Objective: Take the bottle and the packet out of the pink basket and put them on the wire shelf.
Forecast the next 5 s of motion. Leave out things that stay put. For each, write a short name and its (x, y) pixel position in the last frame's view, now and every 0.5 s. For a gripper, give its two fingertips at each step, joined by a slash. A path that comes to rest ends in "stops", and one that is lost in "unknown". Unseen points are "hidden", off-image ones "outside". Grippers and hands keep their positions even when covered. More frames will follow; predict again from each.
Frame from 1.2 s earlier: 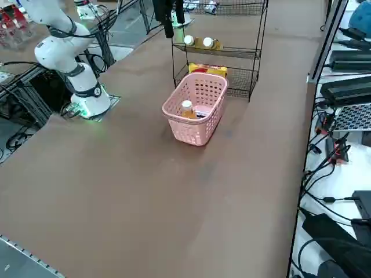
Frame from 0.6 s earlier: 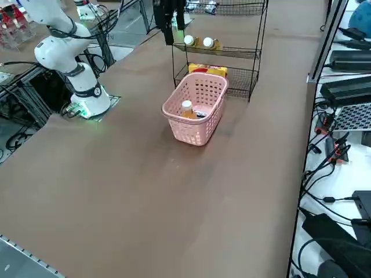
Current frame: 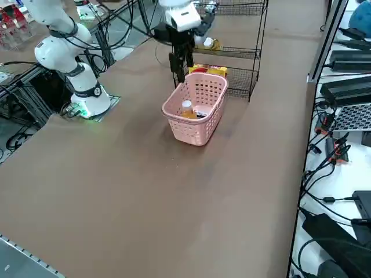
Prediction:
yellow drink bottle with white cap: (188, 115) (188, 115) (188, 115) (188, 115) (188, 115) (189, 114) (190, 113) (192, 100) (197, 75) (212, 58) (223, 46)
gripper: (181, 81)/(190, 66) (185, 100)/(193, 85) (187, 111)/(194, 96) (187, 116)/(193, 102) (186, 118)/(191, 105) (186, 119)/(191, 107) (187, 118)/(191, 109) (189, 103)/(193, 94) (193, 74)/(197, 64) (206, 56)/(211, 45) (219, 45)/(224, 32)

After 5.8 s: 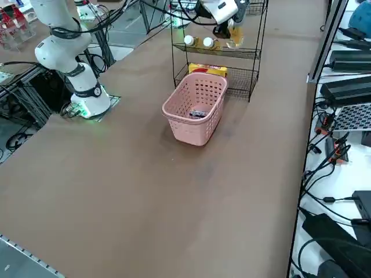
yellow drink bottle with white cap: (234, 35) (233, 38) (233, 40) (234, 42) (235, 44) (236, 45) stops
gripper: (228, 36)/(232, 22) (230, 37)/(234, 25) (228, 44)/(232, 32) (229, 43)/(233, 31) (231, 46)/(235, 34) (233, 48)/(237, 36) (234, 47)/(237, 36) (234, 48)/(237, 36) (234, 48)/(237, 36) (233, 48)/(238, 35) (234, 48)/(239, 33)

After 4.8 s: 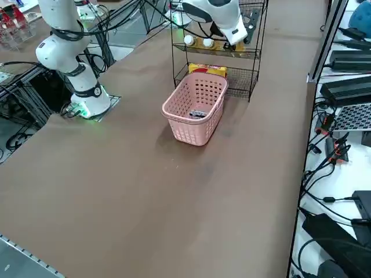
gripper: (234, 48)/(238, 34) (234, 47)/(239, 32) (237, 46)/(241, 31) (235, 53)/(238, 38) (220, 60)/(223, 40) (204, 69)/(209, 51) (191, 71)/(199, 56) (183, 80)/(193, 65) (189, 91)/(197, 76) (194, 101)/(201, 87) (194, 108)/(200, 94)

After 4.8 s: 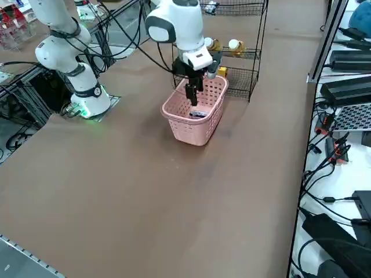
small blue and white packet: (198, 114) (198, 114) (198, 114) (198, 114) (198, 114) (198, 114) (198, 114) (198, 113) (199, 109) (199, 105) (198, 92)
gripper: (194, 105)/(200, 91) (194, 109)/(201, 96) (196, 113)/(202, 100) (196, 115)/(202, 102) (197, 117)/(202, 105) (197, 118)/(202, 106) (197, 121)/(202, 109) (197, 122)/(202, 110) (199, 120)/(202, 113) (199, 114)/(201, 108) (196, 103)/(199, 96)

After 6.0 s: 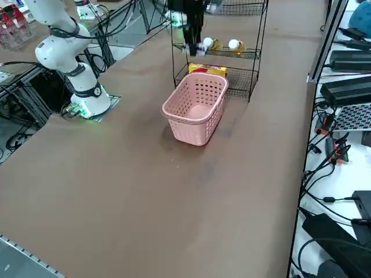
small blue and white packet: (195, 49) (200, 26) (205, 8) hidden hidden hidden hidden (230, 1) (232, 5) (233, 7) (234, 8)
gripper: (194, 53)/(197, 46) (207, 19)/(207, 14) outside outside outside outside outside (235, 1)/(226, 2) (237, 5)/(227, 6) (239, 8)/(229, 9) (244, 3)/(224, 6)

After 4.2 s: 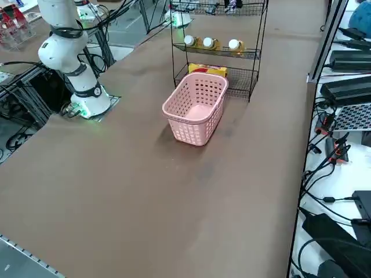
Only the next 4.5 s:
gripper: (239, 7)/(229, 8) (241, 7)/(227, 8) outside/(223, 1) outside outside (191, 20)/(189, 9) (172, 32)/(181, 19) (164, 28)/(178, 14) (165, 30)/(181, 17) (165, 32)/(180, 18)

